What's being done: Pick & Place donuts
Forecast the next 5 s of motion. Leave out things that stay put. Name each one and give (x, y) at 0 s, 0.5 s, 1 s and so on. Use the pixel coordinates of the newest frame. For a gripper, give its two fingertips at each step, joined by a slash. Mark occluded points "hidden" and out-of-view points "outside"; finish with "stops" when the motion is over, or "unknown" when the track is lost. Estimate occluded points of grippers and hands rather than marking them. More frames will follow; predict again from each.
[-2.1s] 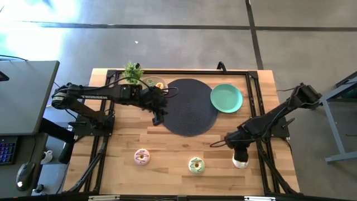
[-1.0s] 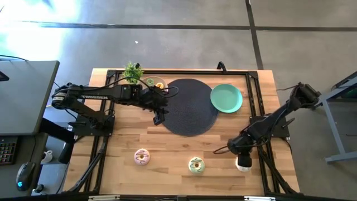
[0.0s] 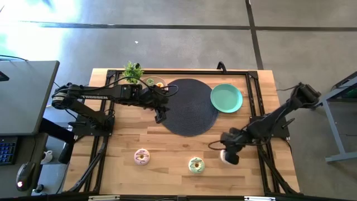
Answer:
white frosted donut: (228, 156) hidden (222, 99) (221, 97) (220, 96) hidden hidden hidden (221, 95) stops
mint green frosted donut: (196, 165) (196, 165) (196, 165) (196, 165) (196, 165) (196, 165) (196, 165) (196, 165) (197, 163) (200, 153) hidden
robot's left gripper: (168, 102)/(170, 109) (169, 104)/(171, 111) (169, 105)/(171, 111) (169, 105)/(171, 111) (169, 105)/(171, 111) (169, 105)/(171, 112) (171, 105)/(173, 111) (168, 114)/(169, 120) (166, 124)/(167, 131) (166, 120)/(168, 127) (167, 119)/(168, 127)
robot's right gripper: (225, 152)/(225, 151) (224, 110)/(224, 110) (222, 90)/(222, 90) (221, 90)/(221, 90) (220, 92)/(222, 91) (214, 88)/(218, 85) (198, 137)/(197, 132) (194, 162)/(193, 156) (194, 162)/(193, 159) (202, 137)/(202, 137) (227, 95)/(227, 95)

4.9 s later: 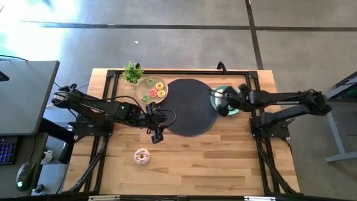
white frosted donut: (221, 95) (225, 95) (229, 95) (226, 95) (221, 95) stops
pink frosted donut: (142, 157) (142, 157) (142, 157) (142, 157) (142, 157) (142, 157) (142, 157) (142, 157) (146, 156) (165, 148) (185, 140)
robot's left gripper: (167, 119)/(168, 127) (166, 119)/(168, 127) (166, 120)/(168, 127) (167, 120)/(168, 127) (166, 120)/(167, 127) (147, 129)/(148, 136) (137, 142)/(140, 147) (141, 147)/(142, 152) (140, 150)/(142, 154) (168, 143)/(169, 143) (187, 134)/(187, 134)
robot's right gripper: (224, 97)/(224, 97) (236, 87)/(237, 87) (238, 95)/(239, 95) (238, 95)/(240, 94) (230, 92)/(235, 89) (208, 101)/(211, 98) (205, 116)/(206, 111) (207, 135)/(204, 129) (207, 136)/(204, 130) (205, 136)/(203, 133) (203, 139)/(202, 138)

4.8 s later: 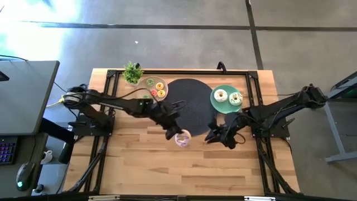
pink frosted donut: (183, 138) (189, 142) (189, 142) (189, 142) (190, 142) (191, 141) (204, 110) (214, 106) (224, 103) (225, 104) hidden
robot's left gripper: (182, 132)/(182, 133) (189, 137)/(189, 137) (189, 136)/(189, 136) (189, 137)/(189, 137) (189, 136)/(189, 136) (192, 134)/(192, 134) (192, 128)/(193, 131) (192, 128)/(193, 131) (192, 129)/(192, 132) (192, 129)/(192, 132) (185, 131)/(185, 134)
robot's right gripper: (207, 142)/(205, 140) (199, 137)/(197, 134) (200, 141)/(196, 136) (195, 145)/(191, 140) (194, 144)/(192, 141) (195, 144)/(194, 143) (204, 116)/(203, 114) (220, 104)/(221, 103) (226, 105)/(227, 103) (222, 107)/(225, 102) (219, 109)/(221, 102)

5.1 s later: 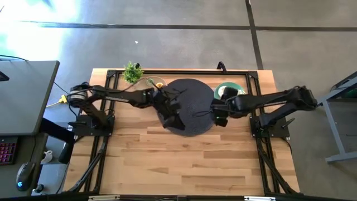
robot's left gripper: (185, 128)/(184, 130) (158, 106)/(159, 110) (141, 109)/(140, 113) (139, 110)/(139, 114) (141, 112)/(141, 116) stops
robot's right gripper: (218, 108)/(220, 101) (221, 103)/(223, 97) (226, 105)/(228, 99) (226, 109)/(227, 103) (228, 109)/(229, 103) (227, 112)/(228, 106) (228, 116)/(228, 110) (226, 119)/(225, 112) stops

